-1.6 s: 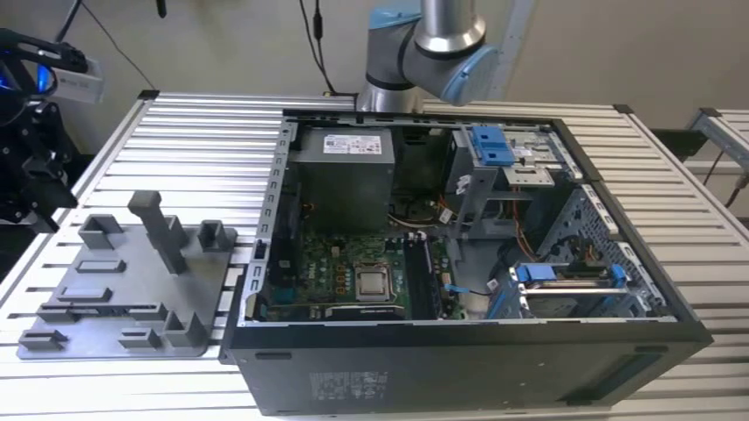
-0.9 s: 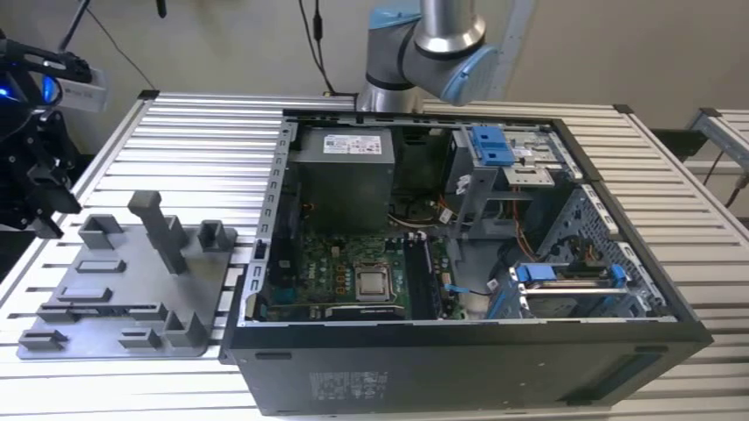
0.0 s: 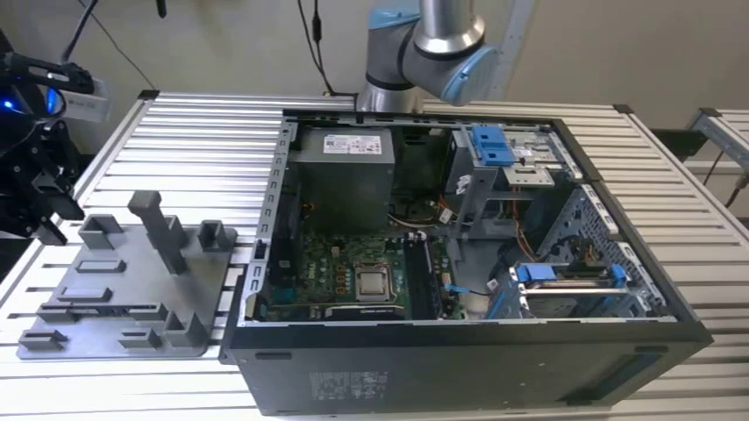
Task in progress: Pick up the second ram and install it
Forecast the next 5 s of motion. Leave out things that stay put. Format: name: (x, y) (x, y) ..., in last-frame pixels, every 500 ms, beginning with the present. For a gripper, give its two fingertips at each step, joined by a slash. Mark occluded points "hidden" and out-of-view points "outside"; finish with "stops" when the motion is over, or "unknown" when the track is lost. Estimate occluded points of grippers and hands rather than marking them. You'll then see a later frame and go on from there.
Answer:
gripper: (73, 222)/(59, 246) (74, 225)/(59, 249) (74, 228)/(60, 252) (76, 232)/(61, 256) (78, 235)/(64, 259) (81, 239)/(67, 263) (83, 242)/(70, 266) (84, 246)/(71, 270) (85, 251)/(72, 275) (87, 256)/(74, 280) (89, 261)/(76, 285)

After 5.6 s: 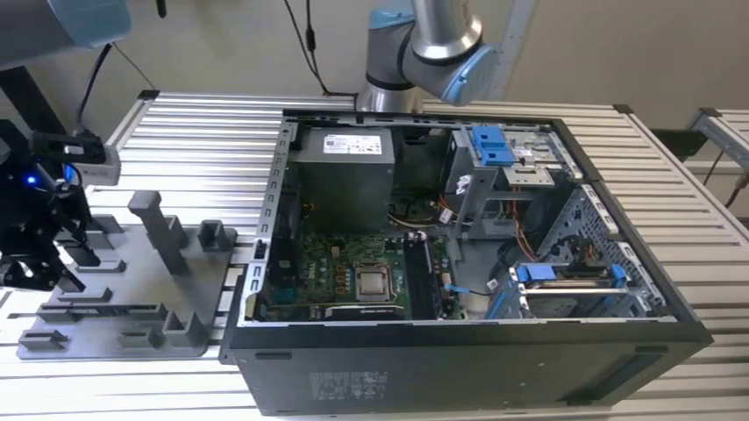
gripper: (91, 267)/(78, 292) (93, 272)/(81, 296) (95, 275)/(83, 299) (96, 278)/(85, 303) (97, 282)/(86, 306) (98, 285)/(88, 309) (100, 289)/(89, 313) (102, 292)/(92, 316) (103, 295)/(94, 319) stops

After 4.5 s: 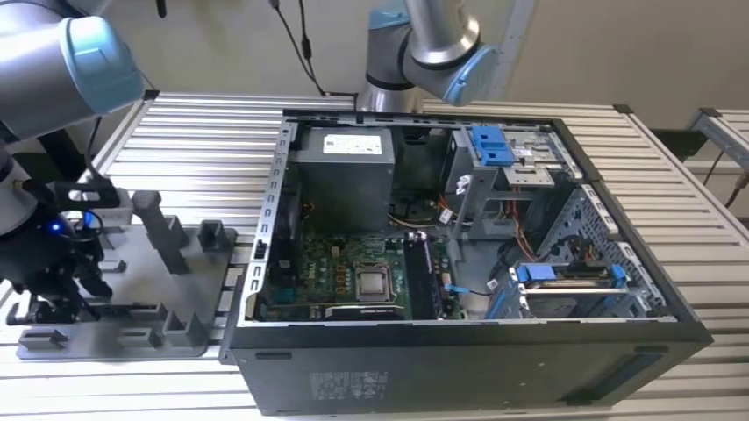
gripper: (104, 297)/(95, 321) (105, 299)/(96, 323) (104, 301)/(95, 325) (104, 301)/(95, 325) (104, 302)/(96, 324) (103, 305)/(97, 322) (102, 307)/(98, 319) stops

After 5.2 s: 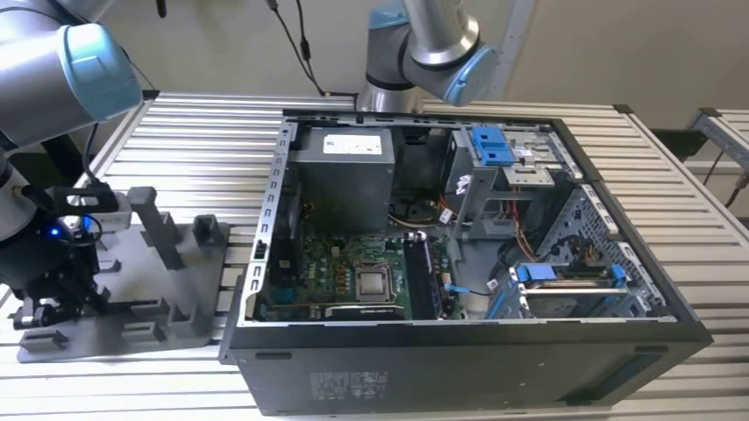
RAM stick: (101, 309) (98, 306) (95, 303) (92, 301) (89, 298) (85, 295) (83, 291) (80, 288) (78, 284) (75, 280) (72, 276)
gripper: (100, 312)/(99, 315) (98, 310)/(97, 313) (95, 307)/(94, 310) (94, 305)/(92, 308) (91, 302)/(89, 305) (87, 298)/(86, 301) (86, 294)/(84, 298) (83, 291)/(81, 294) (80, 287)/(79, 291) (77, 284)/(75, 287) (74, 280)/(72, 284)

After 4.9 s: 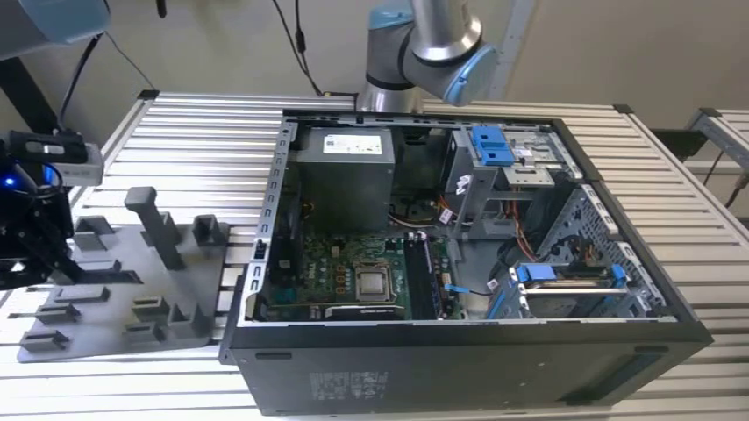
RAM stick: (73, 277) (69, 273) (65, 268) (62, 263) (58, 257) (53, 251) (49, 246) (45, 239) (39, 232) (34, 225) (27, 217)
gripper: (74, 281)/(73, 284) (71, 277)/(69, 280) (66, 273)/(65, 276) (61, 267)/(59, 270) (56, 262)/(54, 265) (51, 257)/(49, 260) (46, 251)/(44, 254) (41, 245)/(39, 249) (35, 239)/(33, 243) (27, 231)/(25, 235) (19, 223)/(17, 226)

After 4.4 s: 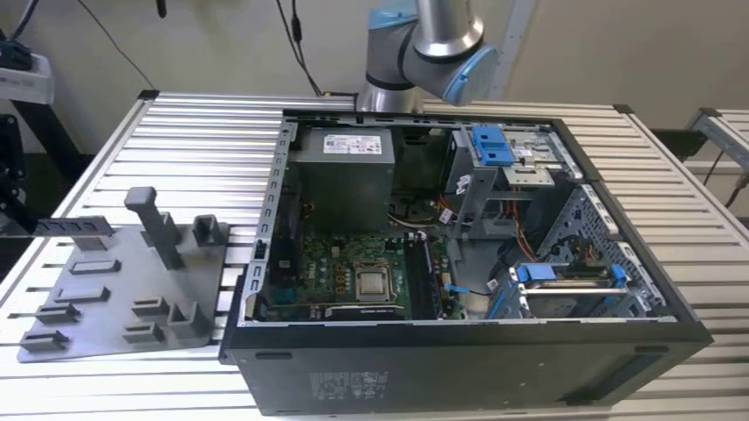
RAM stick: (35, 227) (29, 219) (22, 210) (16, 202) (9, 193) (9, 192) (15, 192) (29, 192) (46, 192) (64, 192) (82, 192)
gripper: (29, 233)/(27, 236) (21, 224)/(18, 228) (12, 216)/(10, 219) (3, 206)/(1, 210) outside outside (0, 197)/outside (16, 197)/(14, 200) (34, 197)/(32, 200) (52, 196)/(50, 200) (74, 196)/(72, 200)

